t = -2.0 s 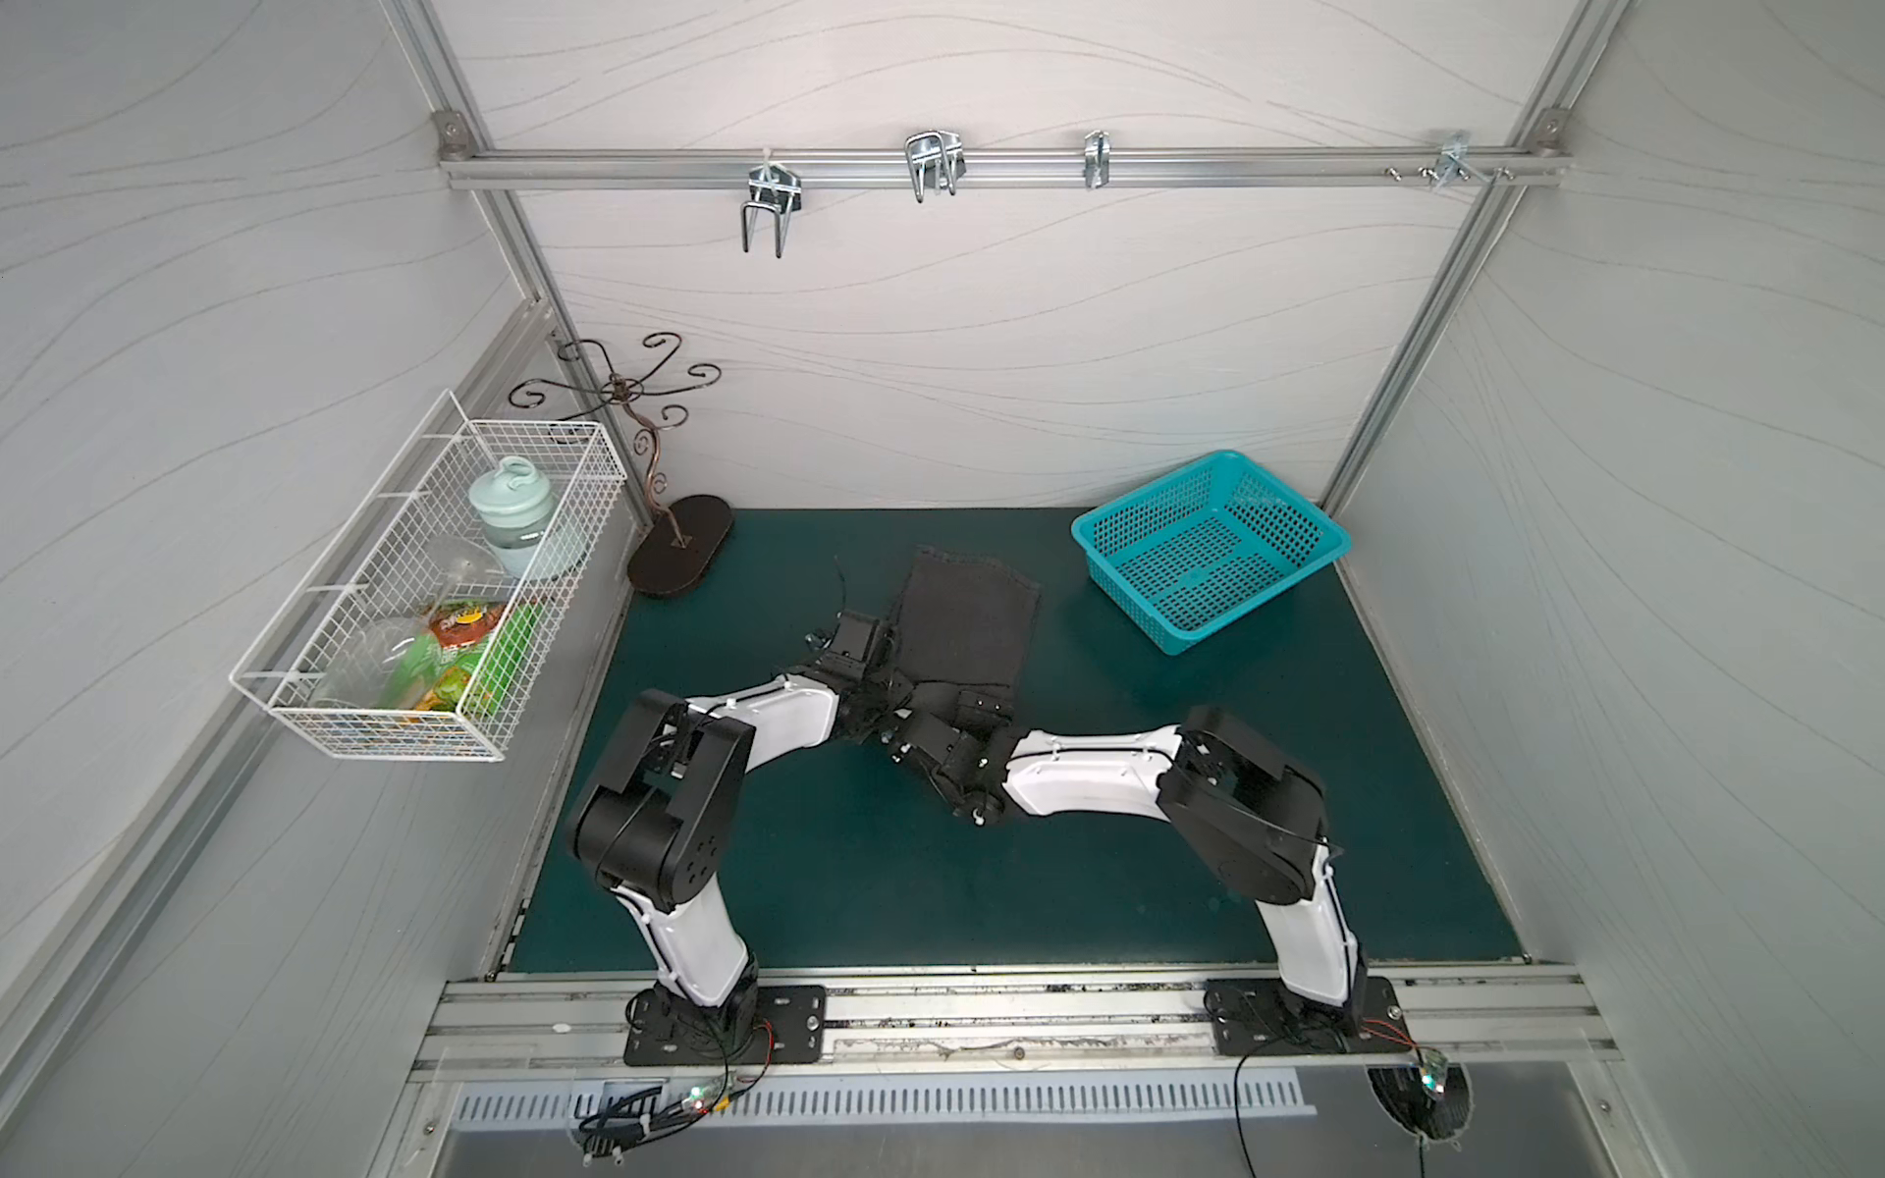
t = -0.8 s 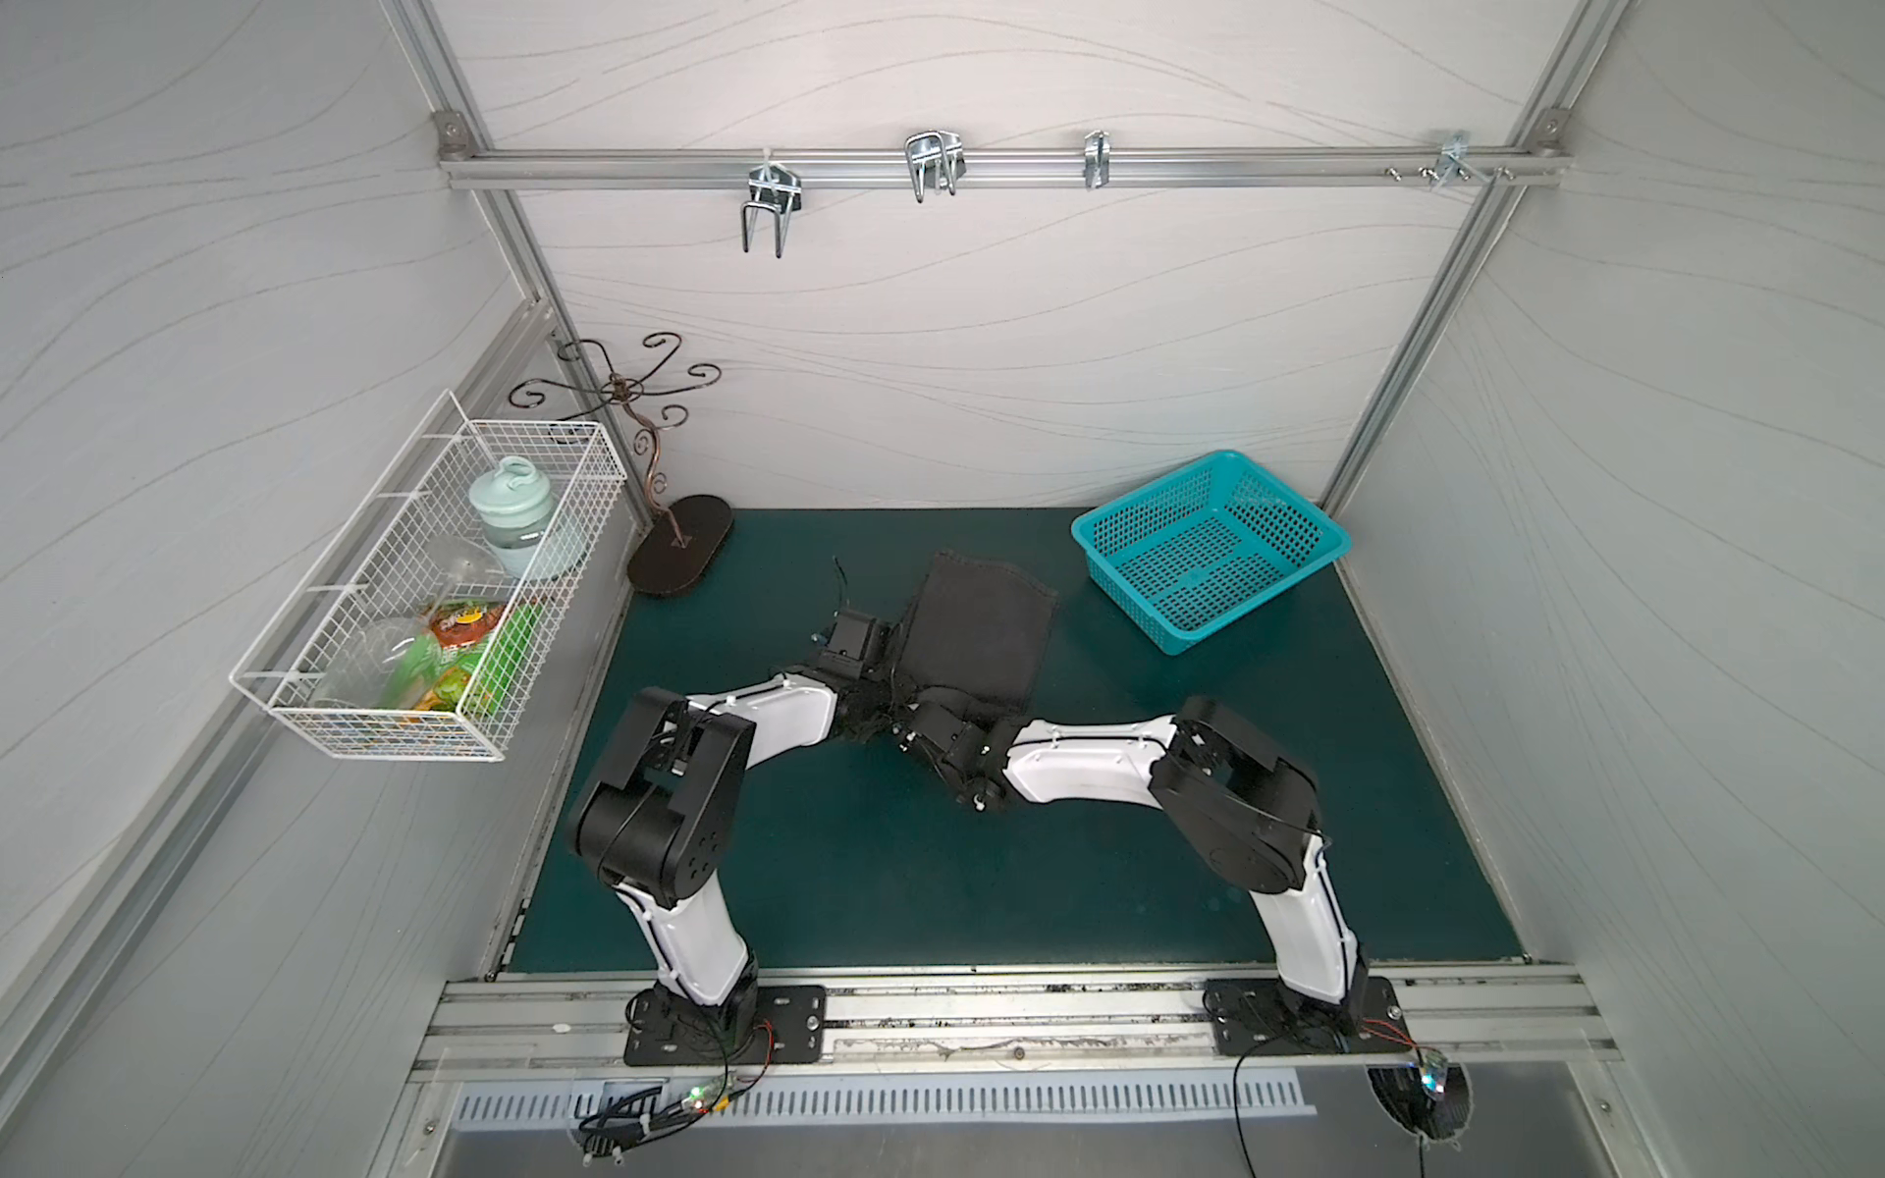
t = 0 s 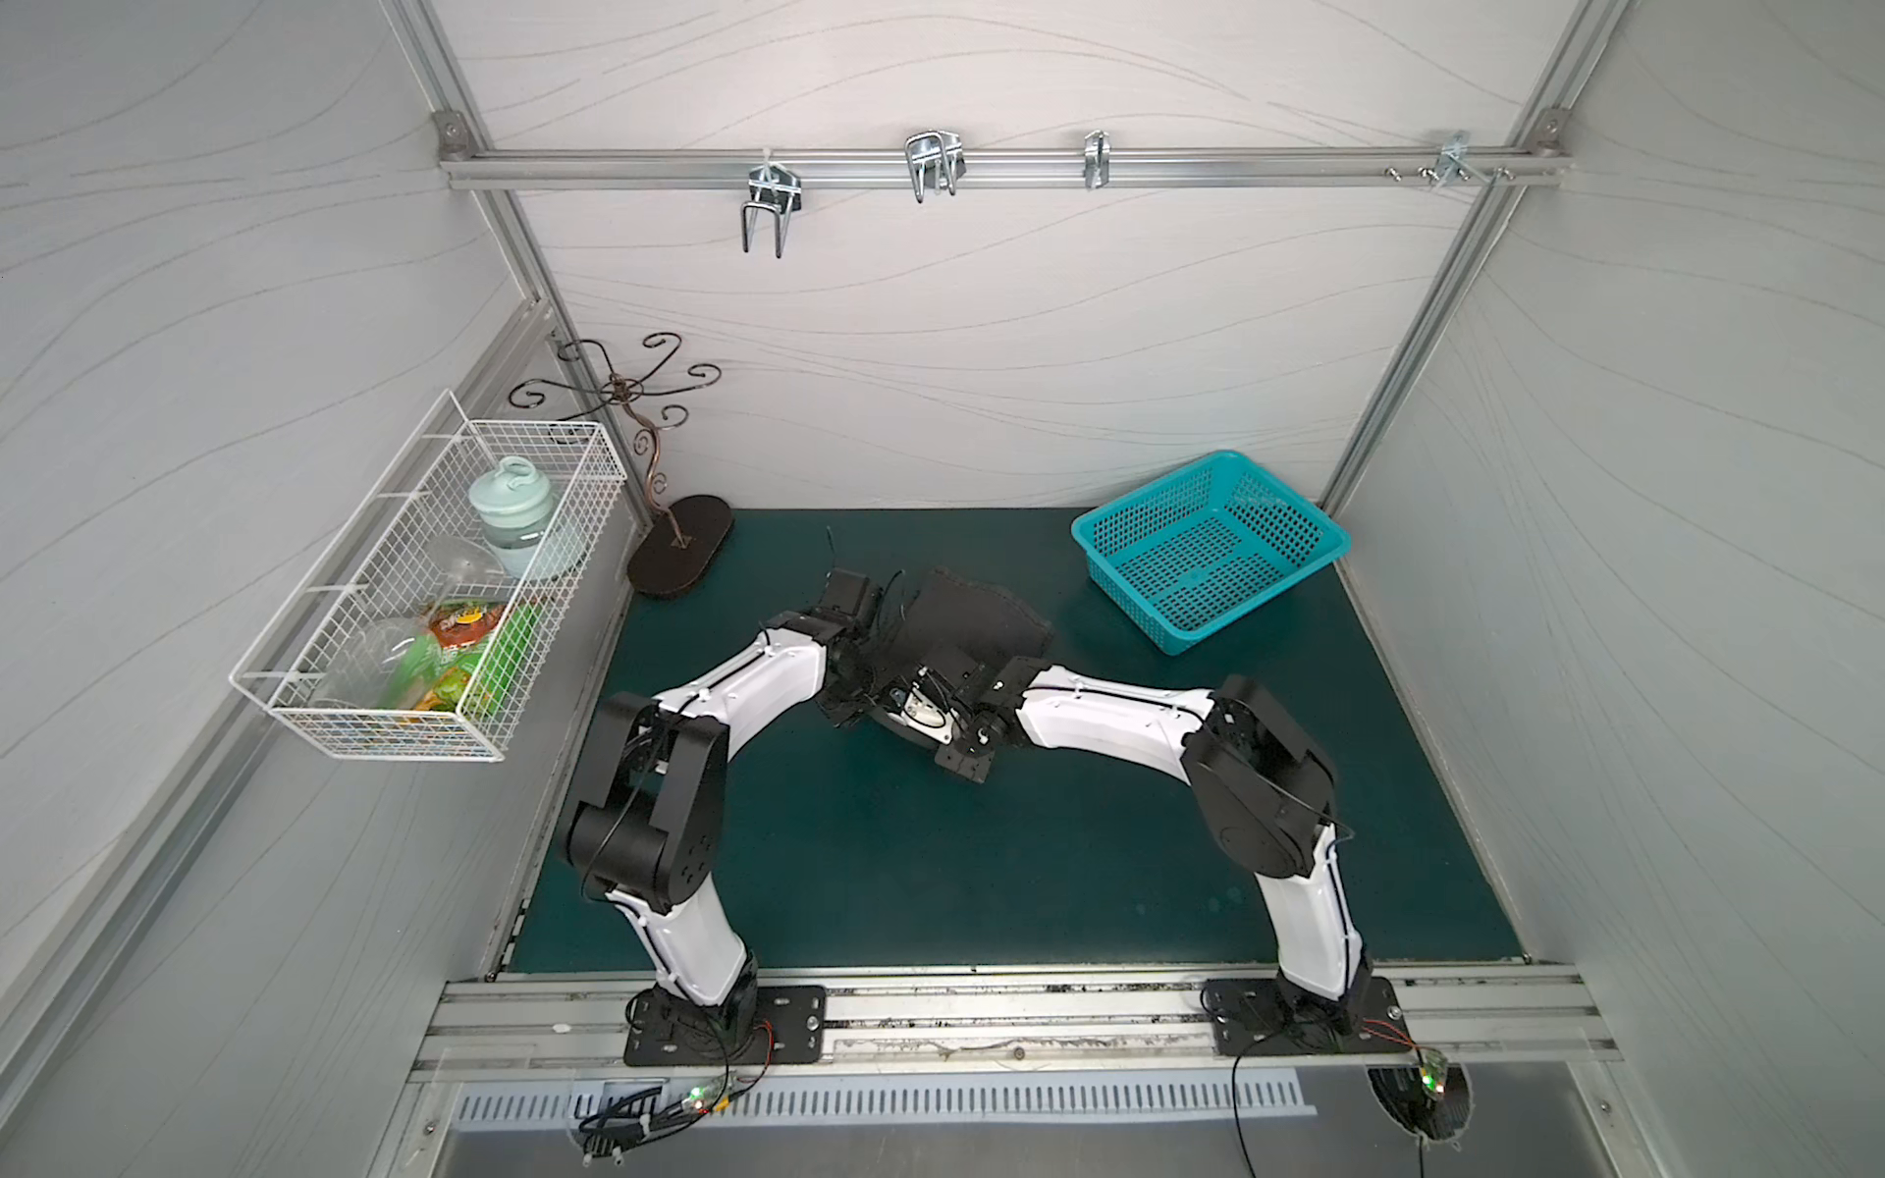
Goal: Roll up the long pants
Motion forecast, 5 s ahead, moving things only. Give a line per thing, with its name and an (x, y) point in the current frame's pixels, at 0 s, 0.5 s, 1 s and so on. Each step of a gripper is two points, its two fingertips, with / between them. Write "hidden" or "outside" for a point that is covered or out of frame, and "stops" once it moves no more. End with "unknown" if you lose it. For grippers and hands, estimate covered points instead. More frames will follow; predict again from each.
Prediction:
dark grey long pants: (963, 666) (953, 663) (949, 670) (955, 690) (959, 699) (962, 701) (976, 696) (993, 689) (997, 689) stops
robot's left gripper: (865, 705)/(888, 687) (802, 692)/(851, 660) (772, 691)/(822, 652) (803, 734)/(849, 694) (855, 741)/(904, 694) (877, 732)/(922, 690) (896, 706)/(936, 667) (917, 686)/(951, 652) (933, 679)/(947, 665) (927, 682)/(943, 669) (921, 690)/(937, 676)
robot's right gripper: (958, 756)/(964, 741) (960, 758)/(967, 746) (960, 753)/(968, 747) (954, 787)/(961, 792) (959, 782)/(966, 787) (961, 781)/(967, 786) (972, 772)/(979, 778) (978, 768)/(984, 774) (978, 767)/(984, 774) (968, 750)/(993, 775) (976, 791)/(1022, 762)

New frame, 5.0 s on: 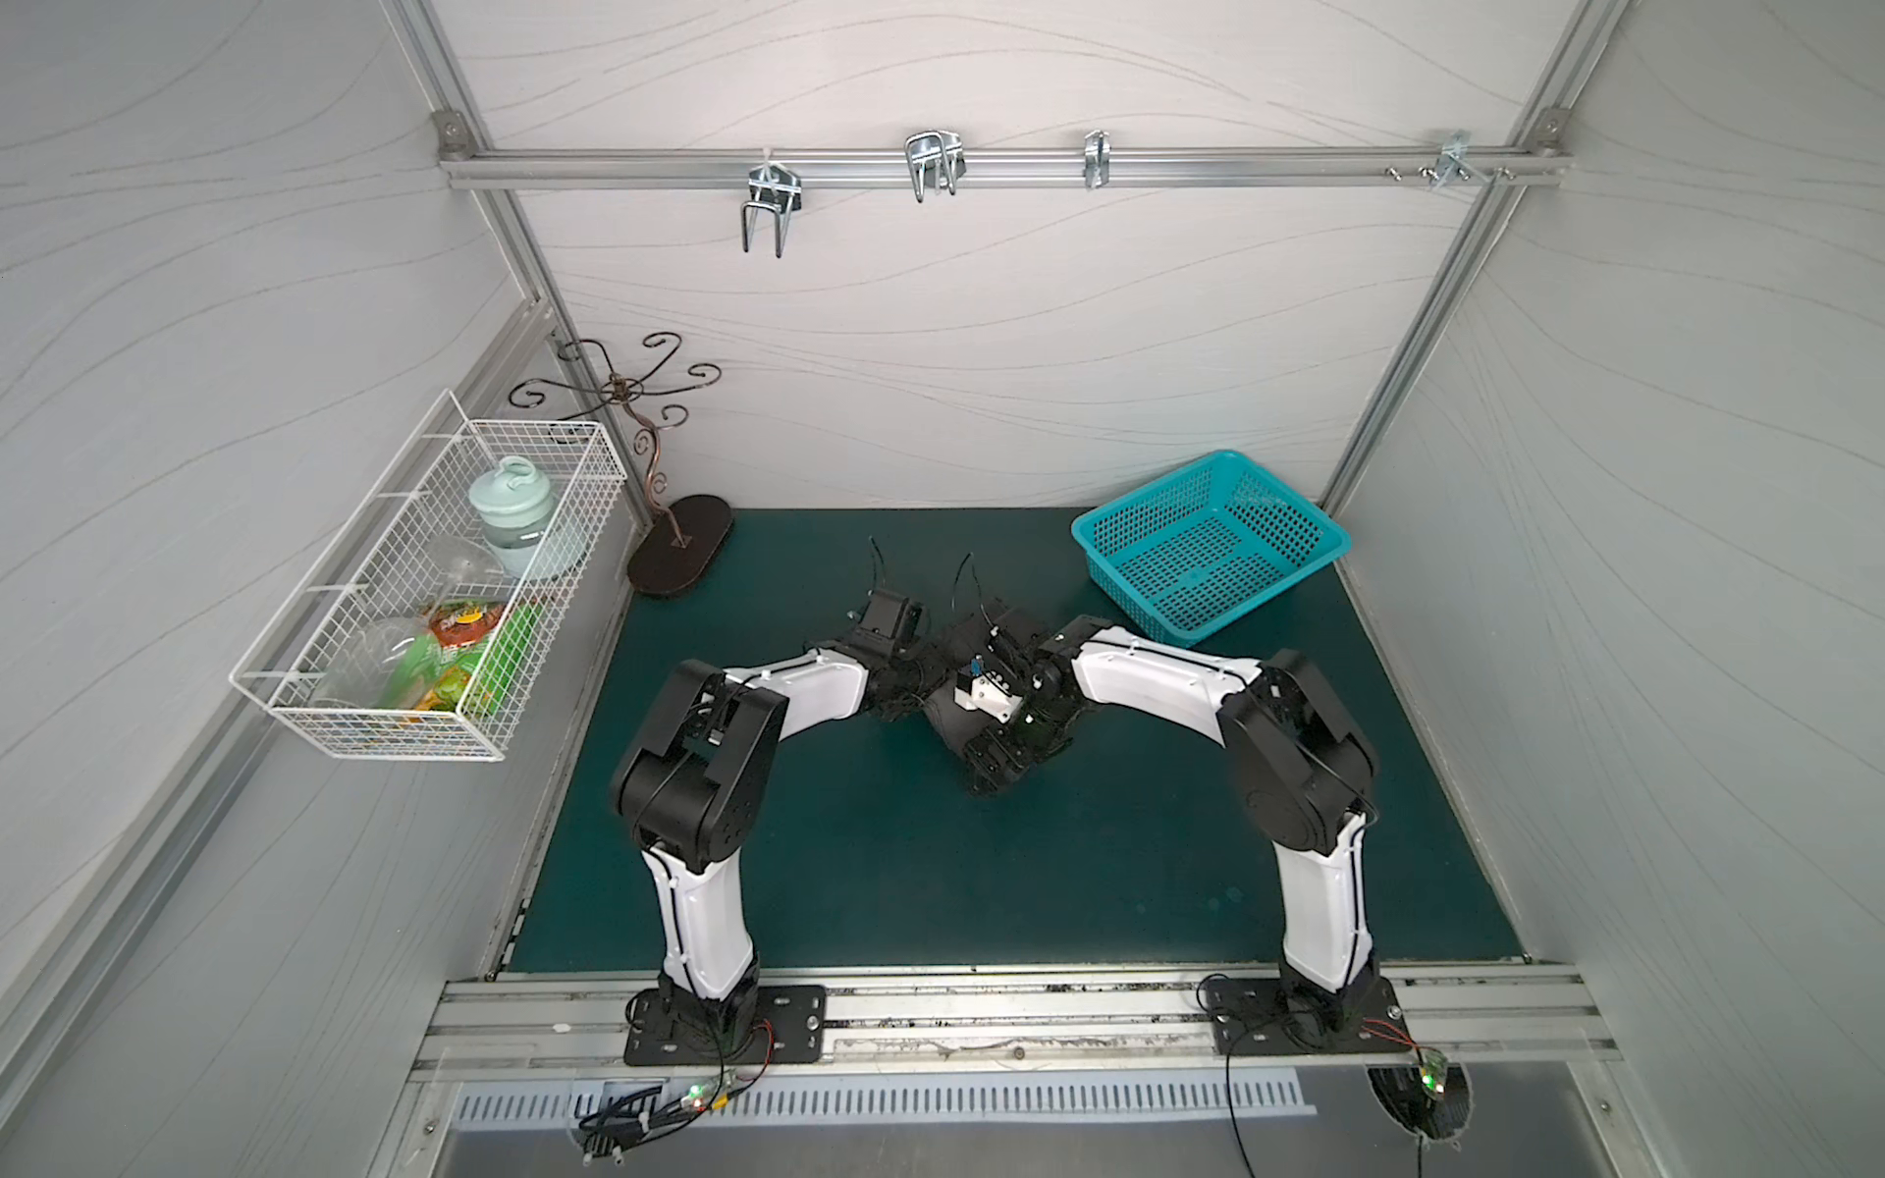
robot's left gripper: (921, 690)/(937, 676) (919, 692)/(936, 678) (925, 690)/(942, 677) (924, 693)/(942, 680) (925, 694)/(942, 681) (926, 693)/(943, 680) (928, 686)/(945, 672) (916, 679)/(934, 665) (872, 669)/(928, 640) (827, 648)/(884, 613) (799, 638)/(856, 599)
robot's right gripper: (976, 791)/(1022, 762) (1032, 758)/(1083, 713) (1006, 779)/(1044, 716) (986, 786)/(1021, 725) (994, 752)/(1024, 699) (1003, 742)/(1031, 694) (1017, 728)/(1026, 715) (998, 743)/(1008, 725) stops

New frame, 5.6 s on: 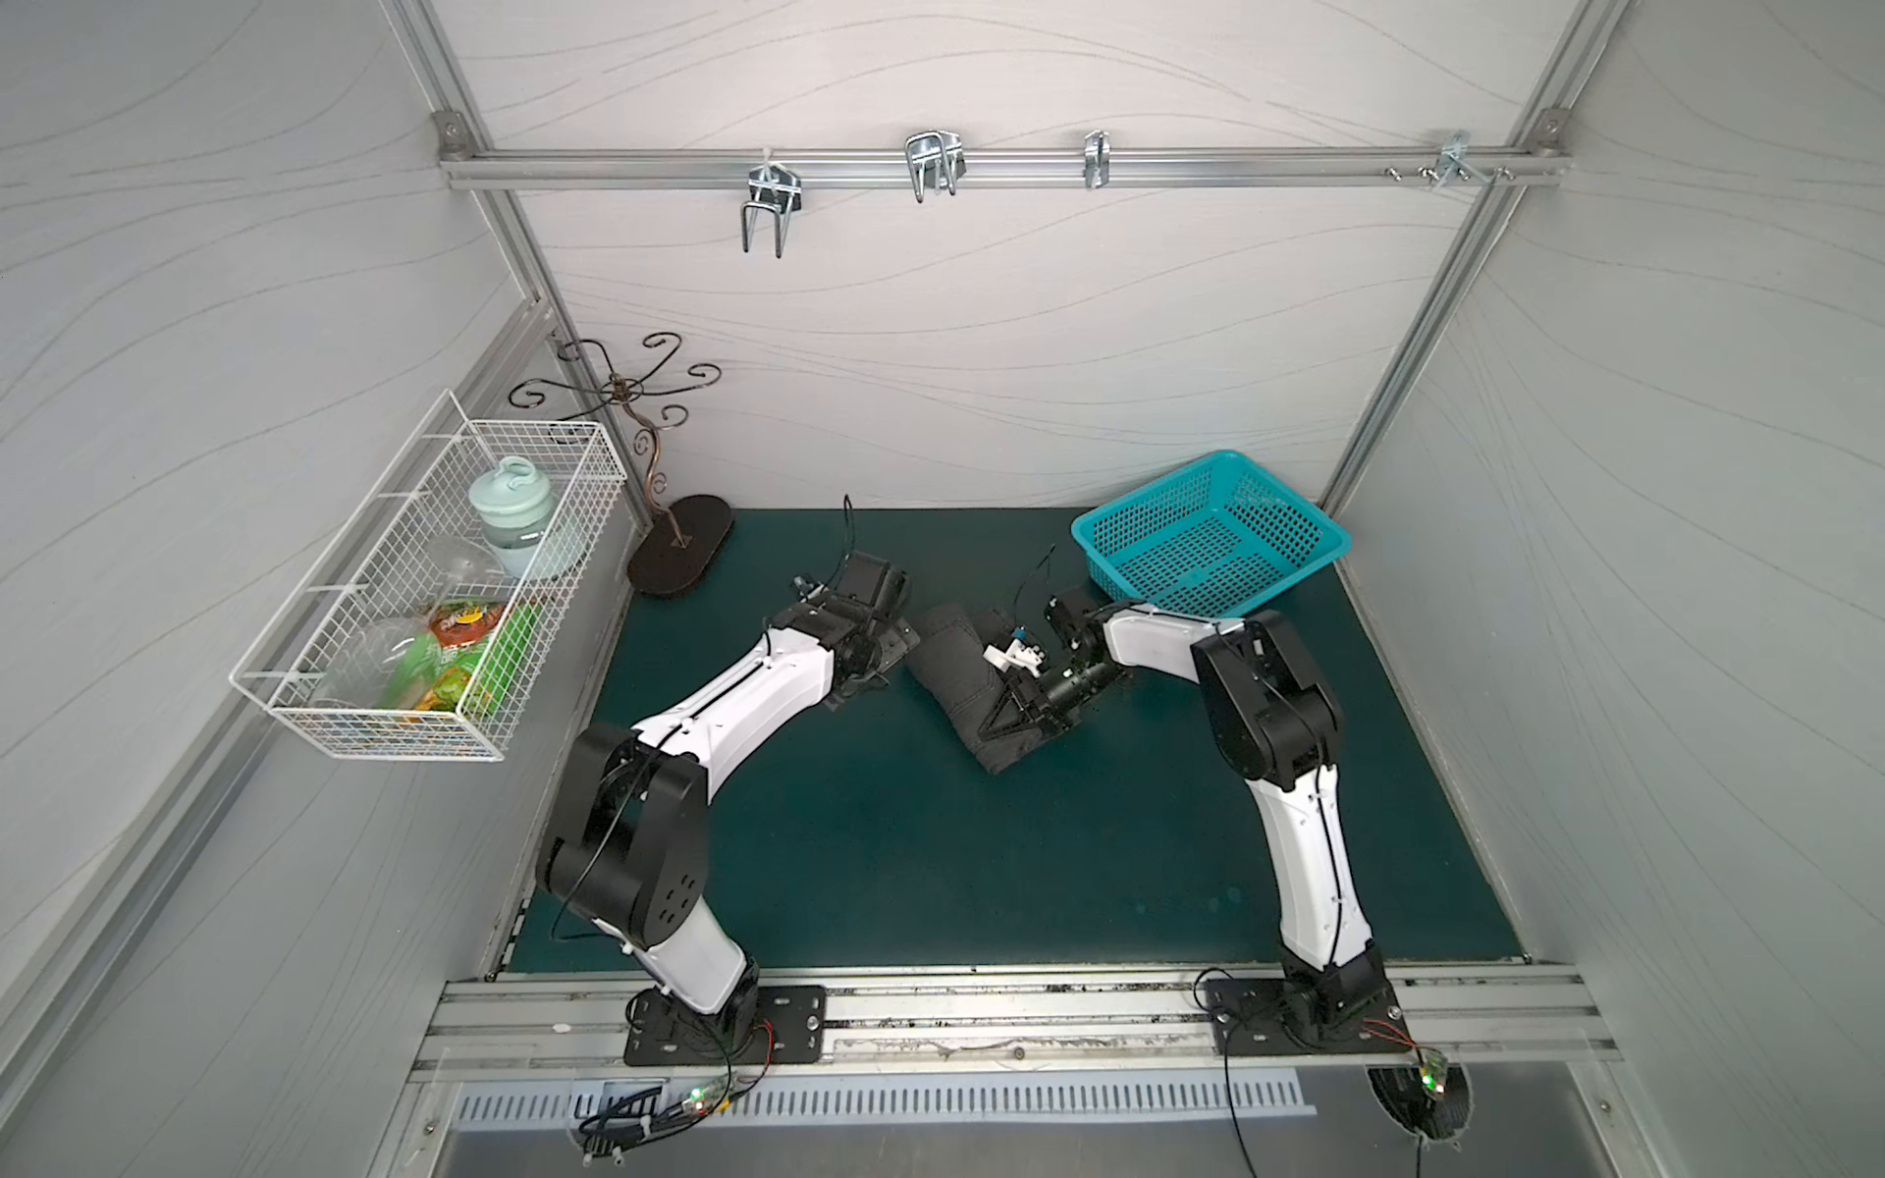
robot's left gripper: (839, 674)/(893, 635) (892, 704)/(939, 665) (914, 693)/(960, 656) (938, 689)/(979, 655) (962, 672)/(979, 659) stops
robot's right gripper: (987, 754)/(996, 759) (985, 760)/(992, 769) (984, 760)/(991, 770) (984, 758)/(992, 768) (991, 753)/(999, 764) (993, 750)/(1000, 761) (988, 745)/(1016, 764) (1004, 757)/(1058, 765) (1044, 714)/(1101, 718) (1016, 683)/(1063, 694) (1005, 673)/(1034, 688)

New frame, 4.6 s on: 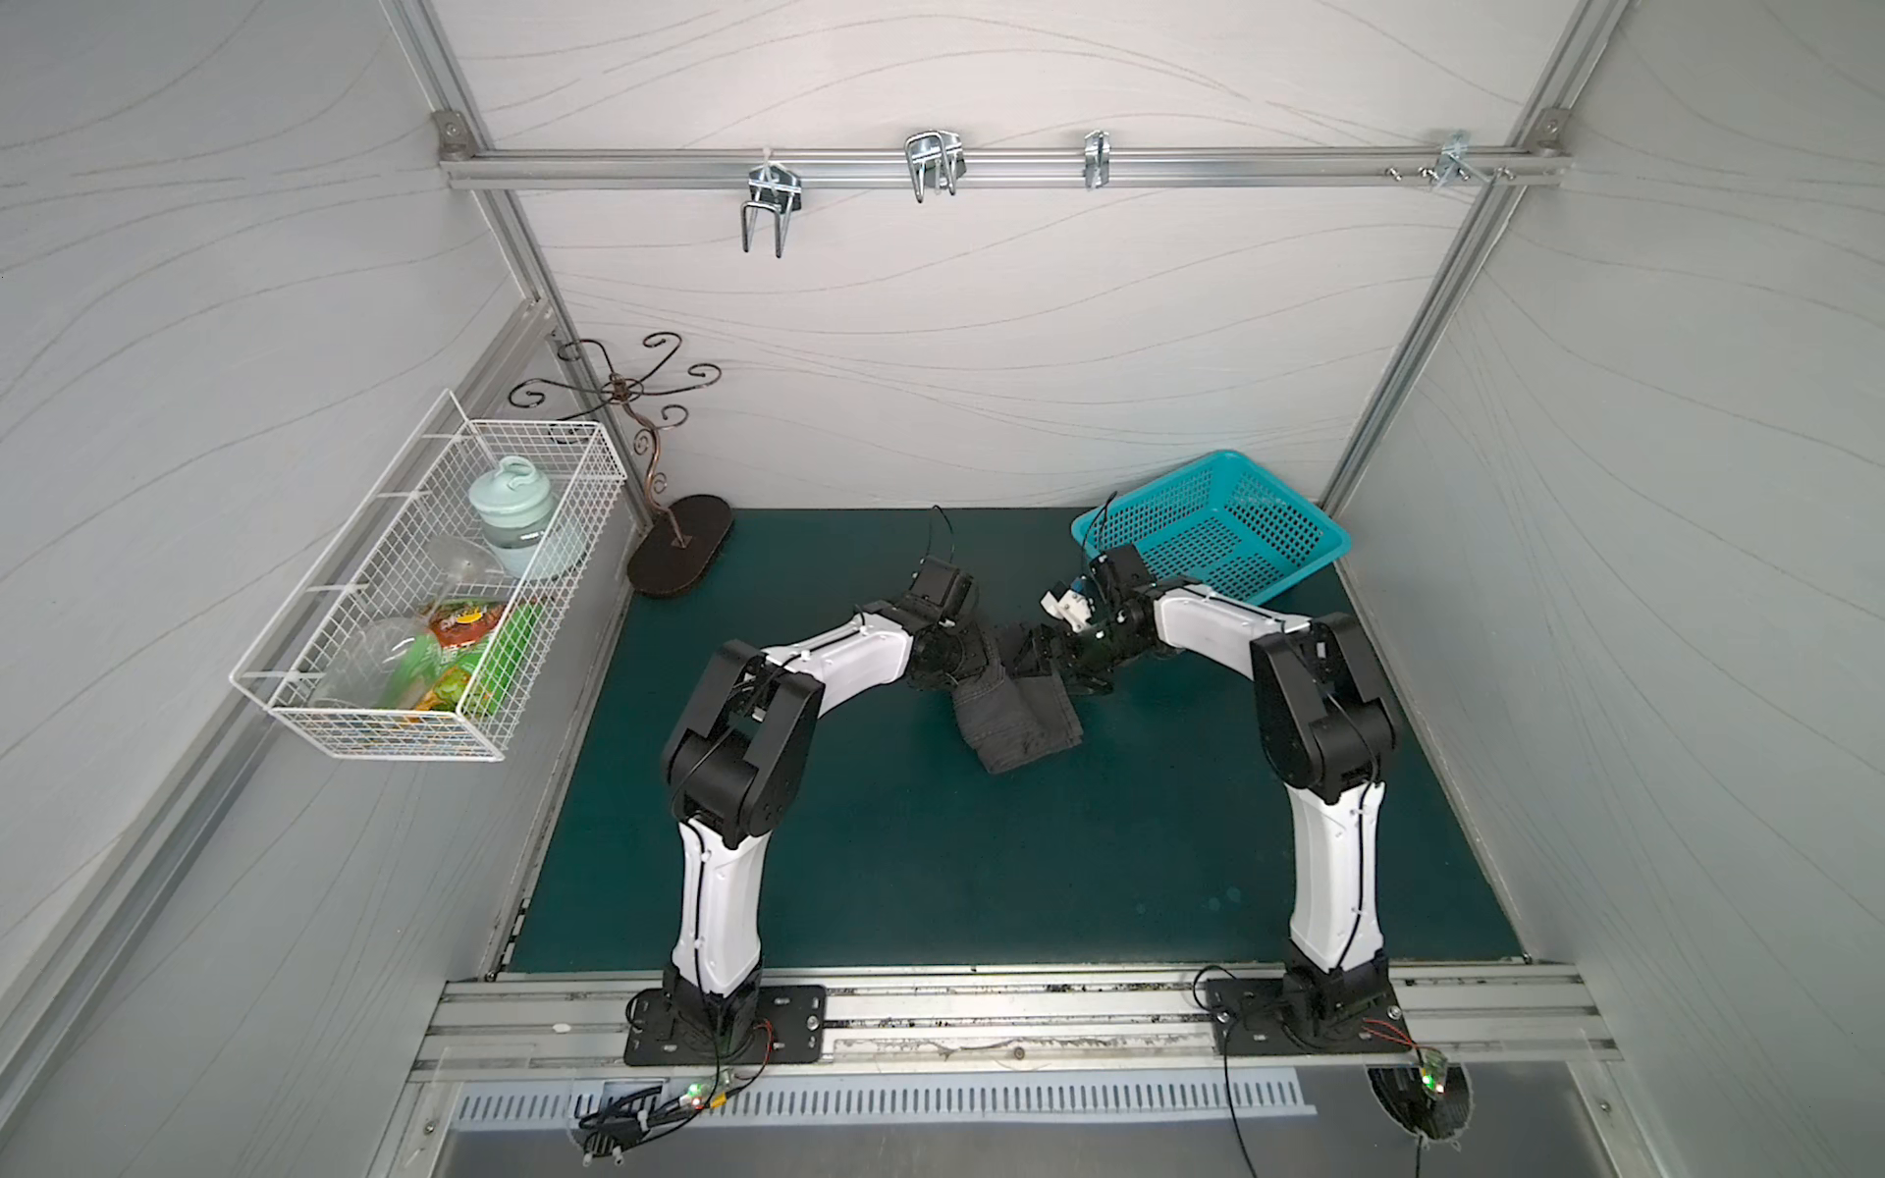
dark grey long pants: (1013, 698) (1007, 704) (1004, 703) (1004, 701) (1000, 702) (996, 703) (993, 706) (994, 717) (996, 727) (1043, 673) (1138, 598)
robot's left gripper: (956, 671)/(975, 665) (954, 669)/(974, 664) (955, 668)/(975, 663) (959, 669)/(979, 664) (958, 669)/(978, 664) (951, 669)/(982, 661) (929, 662)/(976, 652) (867, 583)/(918, 565) (863, 608)/(914, 590) (874, 620)/(924, 601) (969, 580)/(986, 559)
robot's right gripper: (1011, 678)/(1054, 690) (1004, 675)/(1031, 690) (990, 684)/(1017, 697) (985, 688)/(1010, 699) (993, 691)/(999, 695) (994, 692)/(1000, 696) (989, 698)/(996, 702) (986, 724)/(992, 726) (1003, 724)/(1011, 726) (1020, 699)/(1029, 701) (1142, 604)/(1152, 607)

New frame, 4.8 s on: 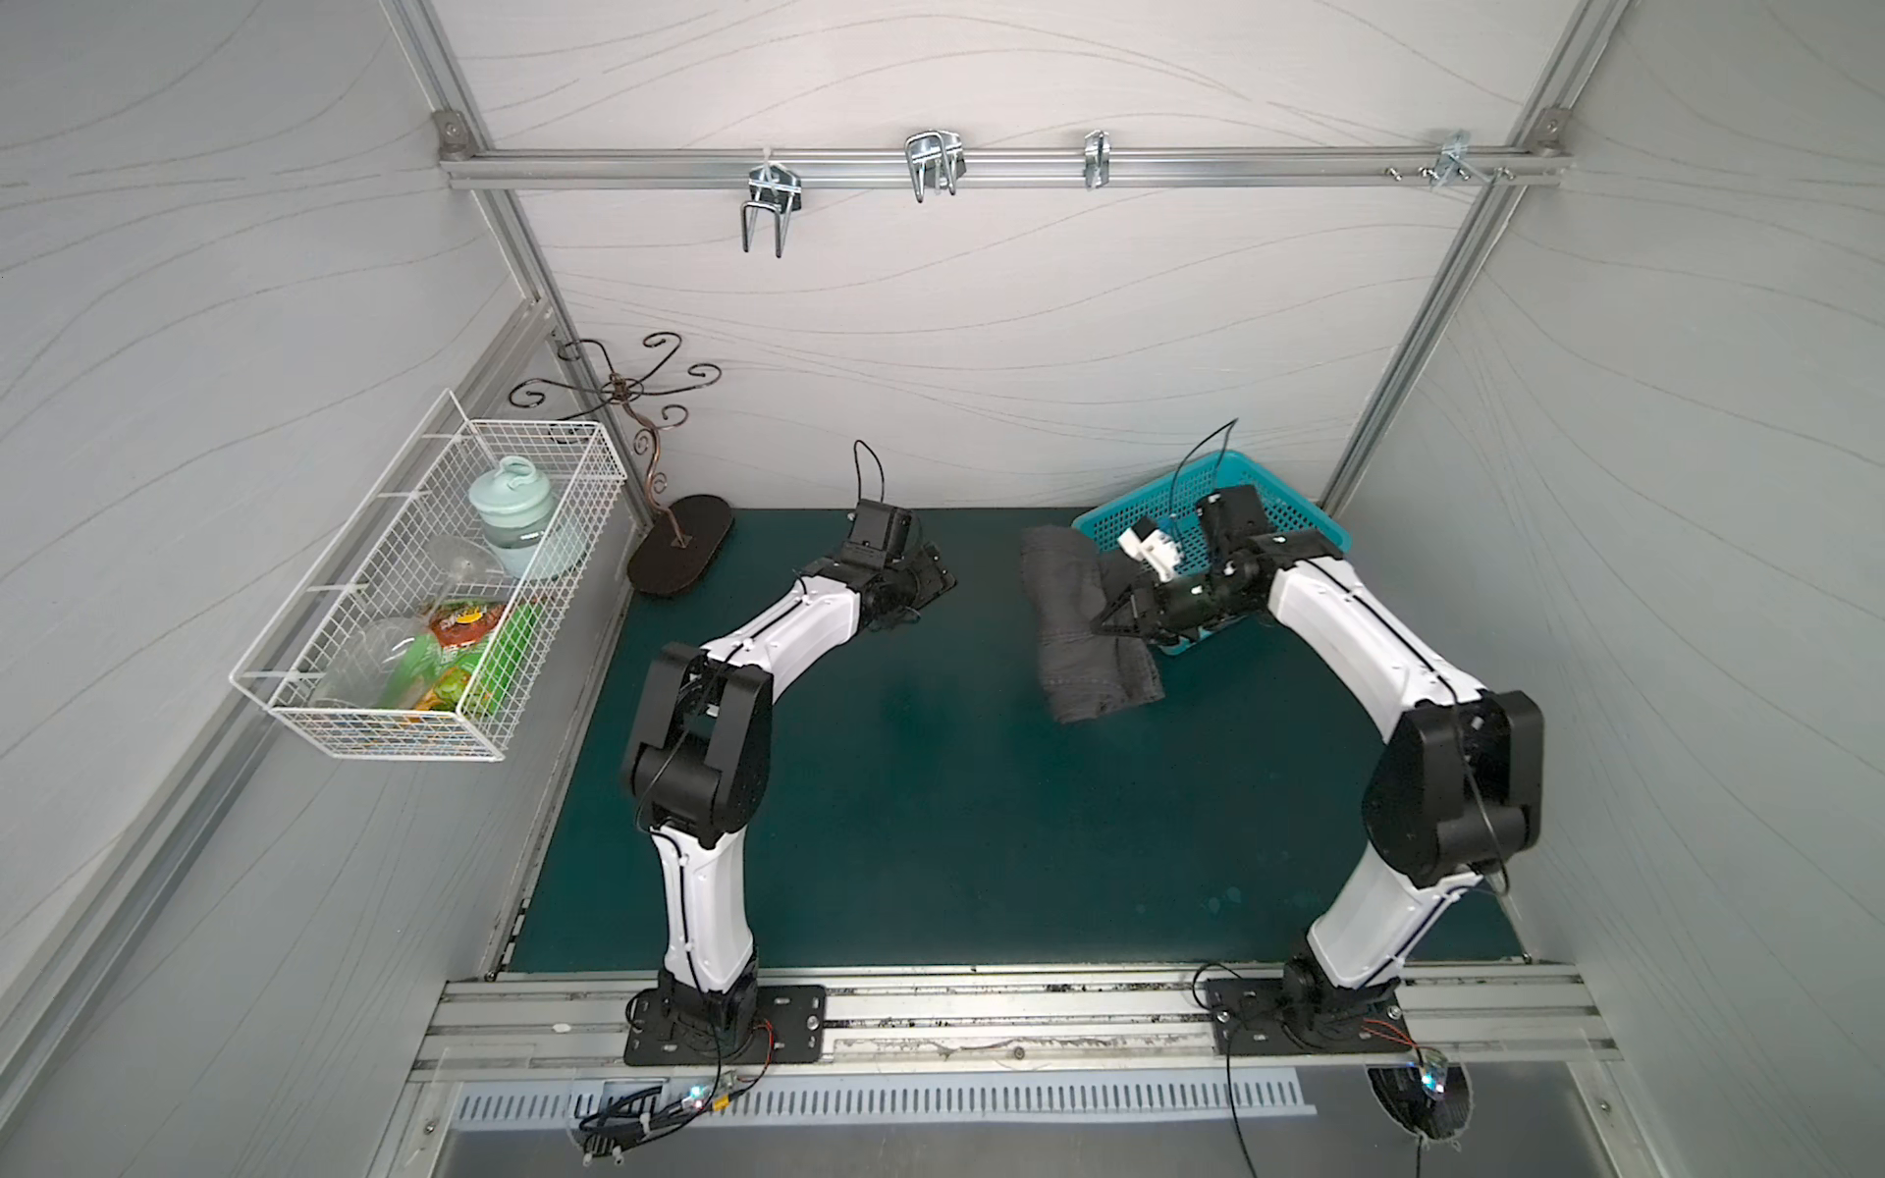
dark grey long pants: (1087, 624) (1170, 598) (1215, 598) (1220, 600) (1224, 582) (1195, 599) (1143, 653) (1106, 681) (1087, 688) stops
teal plastic basket: (1211, 548) (1215, 549) (1220, 550) (1224, 549) (1209, 570) (1180, 635) (1164, 669) stops
robot's left gripper: (908, 601)/(950, 575) (1070, 585)/(1082, 555) (1127, 547)/(1139, 518) (1126, 570)/(1138, 546) (1123, 578)/(1124, 577) (1057, 661)/(1058, 659) (1016, 675)/(1018, 674) stops
robot's right gripper: (1090, 631)/(1099, 633) (1172, 619)/(1183, 623) (1221, 606)/(1233, 611) (1231, 604)/(1243, 610) (1234, 591)/(1246, 597) (1177, 597)/(1188, 601) (1132, 651)/(1143, 654) (1109, 686)/(1120, 688) (1089, 703)/(1100, 705) (1079, 699)/(1090, 701) (1058, 702)/(1112, 710)

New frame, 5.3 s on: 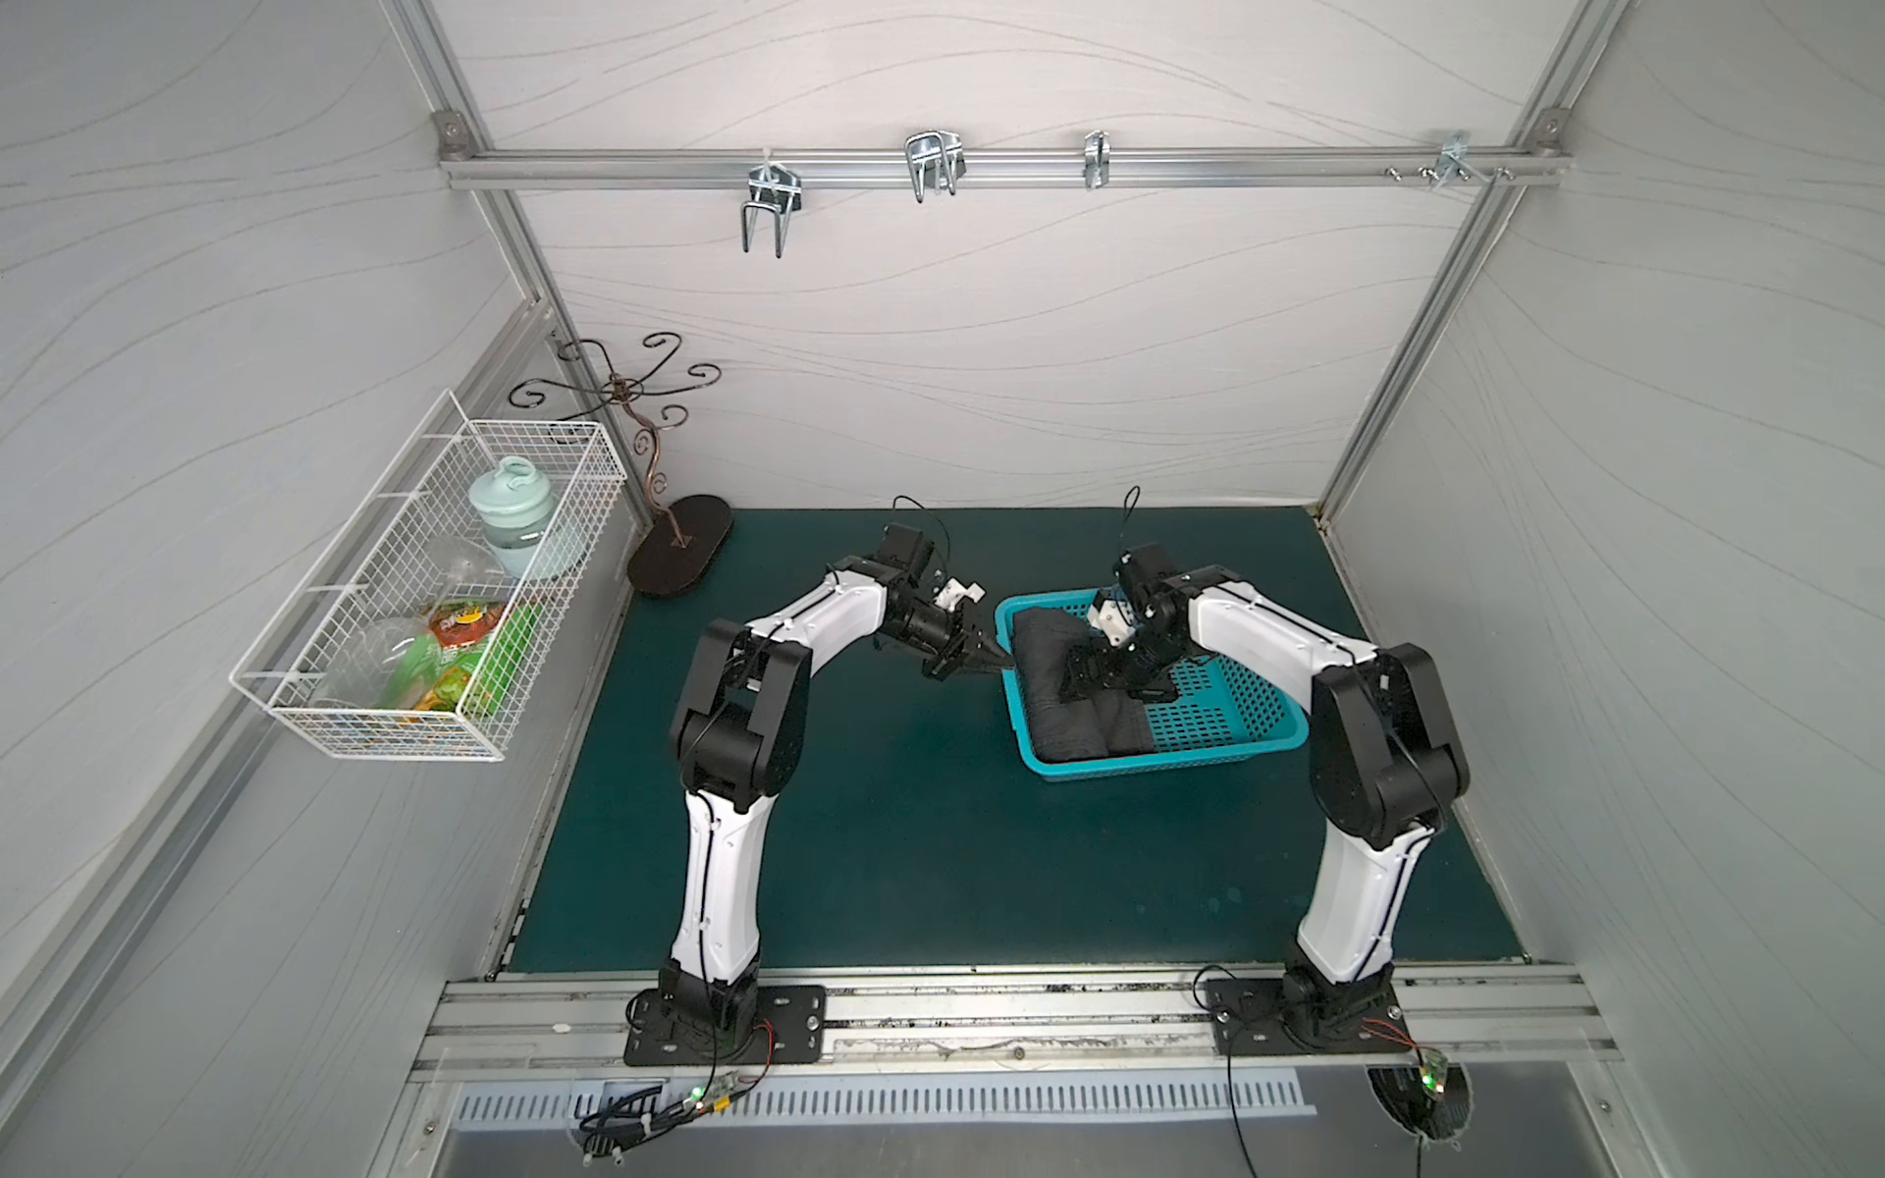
dark grey long pants: (1078, 686) (1080, 684) (1081, 683) (1081, 683) (1081, 683) (1070, 681) (1025, 675) (969, 669) stops
teal plastic basket: (1152, 674) (1152, 672) (1152, 671) (1152, 671) (1152, 671) (1133, 669) (1080, 663) (1019, 657) stops
robot's left gripper: (1009, 667)/(1012, 665) (1007, 666)/(1014, 660) (976, 659)/(1023, 636) (853, 536)/(923, 539) (702, 667)/(783, 658) (700, 665)/(779, 652) (696, 679)/(773, 663) (706, 697)/(779, 685) (710, 689)/(775, 675) (734, 682)/(801, 678) (733, 676)/(801, 671)
robot's right gripper: (1066, 698)/(1124, 699) (1098, 657)/(1163, 651) (1105, 658)/(1172, 652) (1179, 622)/(1259, 610) (1332, 706)/(1419, 736) (1367, 701)/(1367, 701) (1193, 636)/(1203, 636) (1217, 667)/(1285, 679) (1177, 680)/(1239, 675) (1190, 664)/(1255, 661) (1192, 661)/(1257, 659)

